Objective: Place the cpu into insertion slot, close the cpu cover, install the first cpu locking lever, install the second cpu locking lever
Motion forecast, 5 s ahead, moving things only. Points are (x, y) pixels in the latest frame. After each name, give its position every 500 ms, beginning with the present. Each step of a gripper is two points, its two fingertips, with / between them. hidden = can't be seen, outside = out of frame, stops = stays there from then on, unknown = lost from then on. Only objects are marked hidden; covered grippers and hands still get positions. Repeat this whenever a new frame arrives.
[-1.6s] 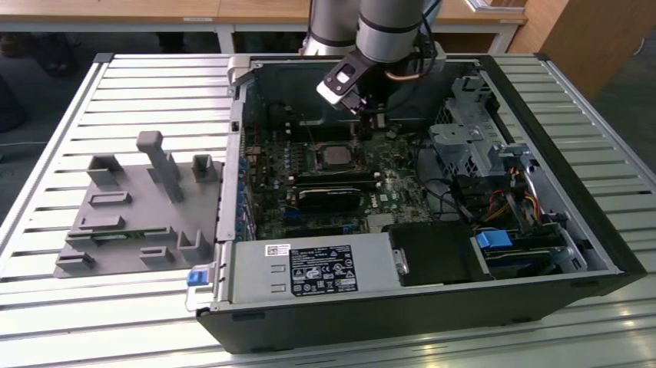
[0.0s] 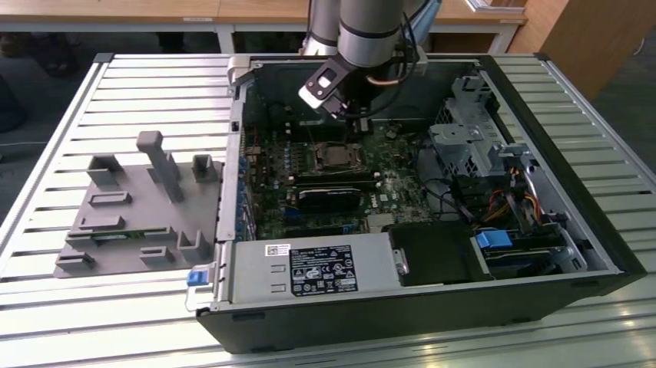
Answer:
gripper: (352, 144)/(352, 144) (348, 147)/(348, 147) (342, 148)/(342, 148) (338, 150)/(338, 150) (336, 151)/(336, 151) (332, 152)/(332, 152) (330, 153)/(330, 153) stops

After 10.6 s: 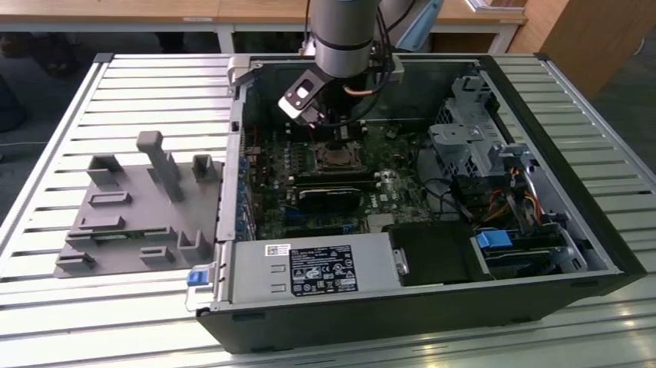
gripper: (336, 151)/(336, 151) (337, 151)/(337, 150) (337, 150)/(337, 150) (337, 148)/(337, 148) (338, 144)/(338, 143) (339, 135)/(338, 135) (339, 128)/(339, 128) stops

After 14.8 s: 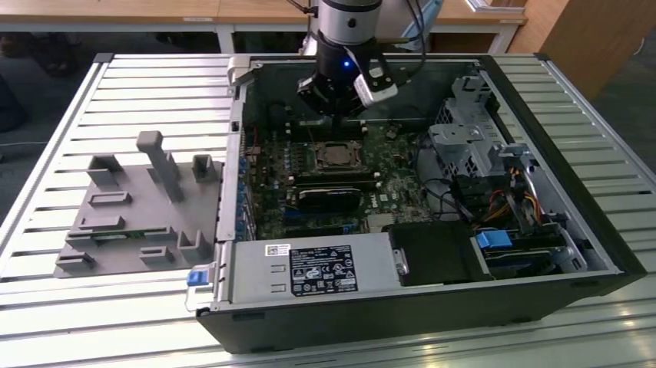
gripper: (335, 132)/(335, 132) (331, 133)/(331, 133) (322, 133)/(322, 133) (316, 133)/(315, 133) (307, 133)/(307, 133) (300, 131)/(300, 131) stops

